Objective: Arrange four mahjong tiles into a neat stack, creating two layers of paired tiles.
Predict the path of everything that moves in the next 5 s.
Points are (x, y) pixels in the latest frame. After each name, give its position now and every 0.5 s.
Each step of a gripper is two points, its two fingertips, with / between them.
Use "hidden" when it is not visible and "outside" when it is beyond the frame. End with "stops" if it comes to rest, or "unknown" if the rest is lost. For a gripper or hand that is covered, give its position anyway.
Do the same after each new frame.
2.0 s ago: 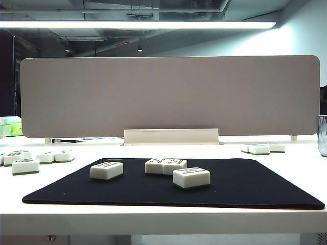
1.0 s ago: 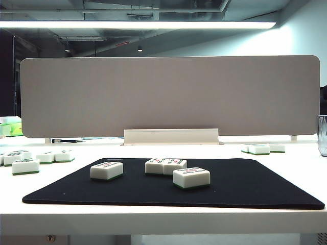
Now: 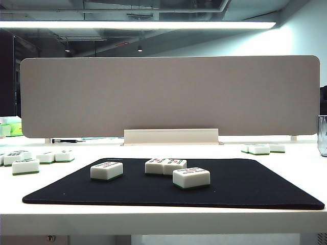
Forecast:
robot's left gripper: outside outside outside outside (15, 15)/(18, 14) (67, 45)/(70, 44) (108, 73)/(115, 75) (112, 129)/(95, 141) (110, 160)/(89, 176) (119, 157)/(101, 175) (116, 162)/(107, 172)

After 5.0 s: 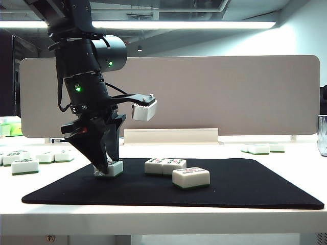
white and green mahjong tile: (109, 169) (123, 169) (123, 169) (123, 169) (125, 169) (155, 127) (171, 148) (175, 148) (174, 150) (173, 154) (174, 155)
robot's left gripper: (116, 162)/(107, 172) (142, 142)/(135, 153) (130, 142)/(129, 157) (127, 158)/(126, 173) (129, 168)/(128, 176) (161, 124)/(159, 132) (178, 146)/(173, 155) (180, 144)/(176, 153) (180, 151)/(176, 161) (179, 149)/(173, 162) (181, 146)/(173, 164)

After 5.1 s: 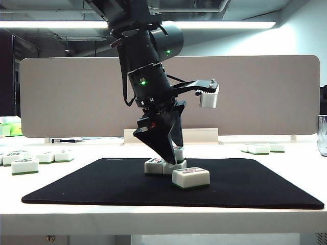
white and green mahjong tile: (191, 178) (191, 178) (191, 178) (191, 178) (191, 178) (191, 178) (191, 178) (191, 172) (186, 148) (156, 117) (142, 136)
robot's left gripper: (181, 146)/(174, 163) (180, 148)/(176, 165) (177, 142)/(174, 158) (163, 99)/(186, 98) (159, 142)/(198, 132) (177, 163)/(211, 149) (167, 178)/(211, 165) (164, 185)/(204, 176) (177, 148)/(202, 146) (147, 114)/(147, 119) (146, 136)/(142, 139)

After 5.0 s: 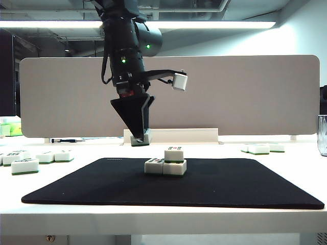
white and green mahjong tile: (141, 137) (151, 150) (153, 153) stops
robot's left gripper: (146, 137)/(142, 140) (157, 148)/(152, 152) (160, 150)/(154, 155) (156, 137)/(153, 140) (122, 81)/(123, 81) (113, 77)/(114, 77) (109, 76)/(110, 77) (97, 32)/(99, 32) (26, 27)/(27, 27) outside outside

